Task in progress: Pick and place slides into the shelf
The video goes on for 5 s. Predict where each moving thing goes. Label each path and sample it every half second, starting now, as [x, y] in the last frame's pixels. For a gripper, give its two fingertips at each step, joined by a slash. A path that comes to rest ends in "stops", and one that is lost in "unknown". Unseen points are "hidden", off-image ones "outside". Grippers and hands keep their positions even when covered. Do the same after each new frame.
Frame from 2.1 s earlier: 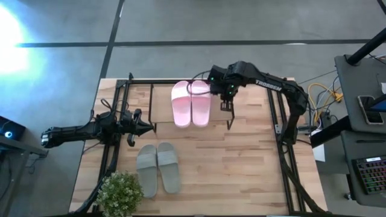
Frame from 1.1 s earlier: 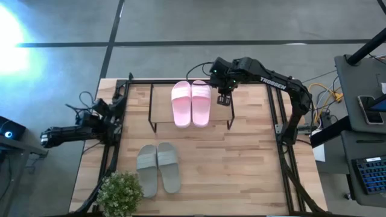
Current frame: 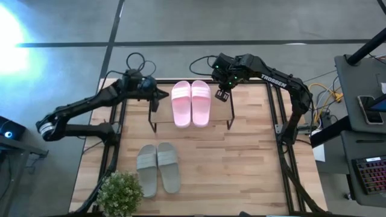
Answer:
robot's left gripper: [167, 93]/[167, 93] [172, 94]/[172, 94] [170, 93]/[170, 93] [156, 99]/[156, 99] [157, 114]/[157, 114] [170, 105]/[170, 106] [156, 114]/[158, 121] [150, 153]/[152, 159] [146, 167]/[149, 172] [146, 165]/[149, 170] [147, 160]/[151, 164]
robot's right gripper: [222, 89]/[222, 89] [221, 89]/[221, 89] [222, 89]/[222, 89] [223, 93]/[223, 93] [227, 100]/[227, 100] [232, 100]/[232, 98] [239, 92]/[240, 89] stops

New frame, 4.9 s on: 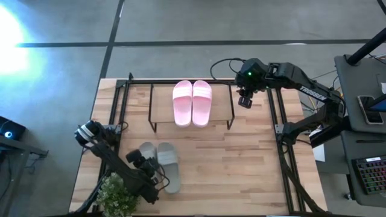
grey slide sandal: [148, 168] [160, 166] [171, 164] [176, 164] [174, 166] [173, 168] [173, 168] [173, 168] [173, 168] [173, 168] [176, 150]
grey slide sandal: [169, 168] [179, 171] [189, 170] [195, 170] stops
robot's left gripper: [147, 161]/[150, 166] [162, 161]/[164, 163] [180, 154]/[181, 155] [178, 156]/[179, 158] [177, 157]/[179, 162] [176, 159]/[179, 169] [158, 172]/[160, 178] [166, 196]/[166, 197] [165, 206]/[165, 207] [170, 197]/[170, 197] [174, 174]/[174, 174]
robot's right gripper: [237, 91]/[239, 87] [238, 92]/[240, 88] [242, 93]/[244, 88] [242, 93]/[244, 88] [242, 93]/[244, 88] [243, 93]/[244, 88] [246, 102]/[247, 97] [248, 128]/[248, 128] [246, 135]/[246, 135] [244, 131]/[244, 131] [242, 131]/[242, 131]

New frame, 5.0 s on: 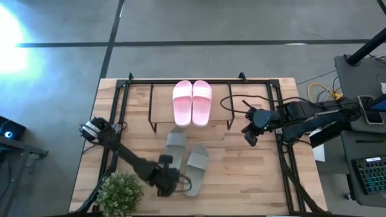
grey slide sandal: [176, 150] [180, 125] [181, 120] stops
grey slide sandal: [195, 170] [195, 170] [195, 170] [195, 170] [195, 170] [195, 170] [195, 170] [195, 170] [196, 168] [199, 160] [207, 143]
robot's left gripper: [174, 174]/[174, 174] [183, 146]/[183, 146] [184, 142]/[184, 142] [178, 160]/[178, 160] [167, 178]/[167, 178] [175, 196]/[175, 197] [176, 207]/[176, 208] [168, 204]/[168, 204] [171, 208]/[171, 208] [158, 194]/[158, 194] [159, 194]/[159, 194]
robot's right gripper: [242, 131]/[242, 131] [239, 130]/[239, 130] [236, 130]/[236, 130] [228, 146]/[228, 146] [211, 177]/[211, 177] [202, 204]/[202, 204] [187, 208]/[187, 208] [187, 201]/[187, 201] [187, 196]/[187, 196] [189, 190]/[189, 190] [197, 155]/[197, 155]

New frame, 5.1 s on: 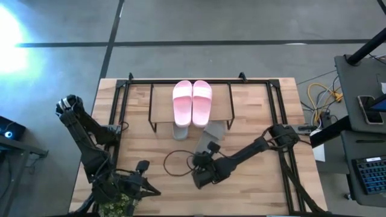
grey slide sandal: [210, 137] [210, 137] [210, 137] [210, 137] [206, 137] [204, 136] [204, 135] [204, 132] [203, 115] stops
robot's left gripper: [159, 194]/[159, 194] [160, 193]/[160, 193] [161, 190]/[161, 190] [162, 192]/[162, 192] [163, 192]/[163, 192] [162, 192]/[162, 192] [161, 191]/[161, 191] [161, 191]/[161, 191] [161, 191]/[161, 191] [163, 191]/[163, 191] [176, 185]/[176, 185]
robot's right gripper: [197, 152]/[197, 152] [214, 165]/[214, 165] [224, 164]/[224, 164] [229, 140]/[229, 140] [217, 132]/[217, 132] [213, 139]/[213, 139] [208, 164]/[208, 164] [201, 153]/[201, 153] [201, 134]/[201, 134] [198, 159]/[198, 159] [209, 190]/[209, 190]

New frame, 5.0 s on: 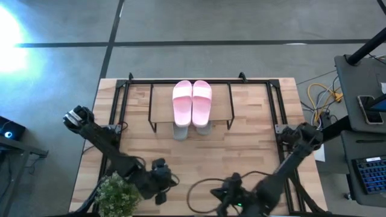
robot's left gripper: [176, 185]/[176, 185] [173, 157]/[173, 157] [178, 192]/[178, 192] [174, 196]/[174, 196] [168, 199]/[168, 199] [172, 152]/[172, 152] [166, 131]/[166, 131] [151, 126]/[151, 126] [143, 126]/[143, 126] [149, 125]/[149, 125] [151, 127]/[151, 127]
robot's right gripper: [209, 190]/[209, 190] [225, 181]/[225, 181] [206, 202]/[206, 202] [207, 205]/[207, 205] outside [212, 155]/[212, 155] [235, 143]/[235, 143] [259, 133]/[259, 133] [259, 130]/[259, 130] [255, 128]/[255, 128] [249, 130]/[249, 130]

